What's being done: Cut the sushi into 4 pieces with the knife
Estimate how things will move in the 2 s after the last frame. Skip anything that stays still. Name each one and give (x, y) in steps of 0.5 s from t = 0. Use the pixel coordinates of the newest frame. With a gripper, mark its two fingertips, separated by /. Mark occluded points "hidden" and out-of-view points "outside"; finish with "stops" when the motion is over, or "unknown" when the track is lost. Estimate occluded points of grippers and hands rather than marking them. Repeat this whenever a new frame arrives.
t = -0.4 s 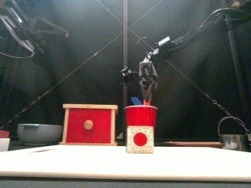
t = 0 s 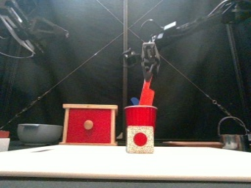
red plastic knife: (146, 96) (142, 55) (133, 71) (125, 65) (125, 58)
left gripper: (67, 35)/(42, 55) (71, 40)/(45, 60) (76, 44)/(75, 60) (92, 54)/(90, 67) (101, 59)/(100, 71)
right gripper: (147, 82)/(149, 80) (154, 38)/(156, 38) (151, 57)/(154, 57) (150, 51)/(152, 53) (149, 46)/(152, 47)

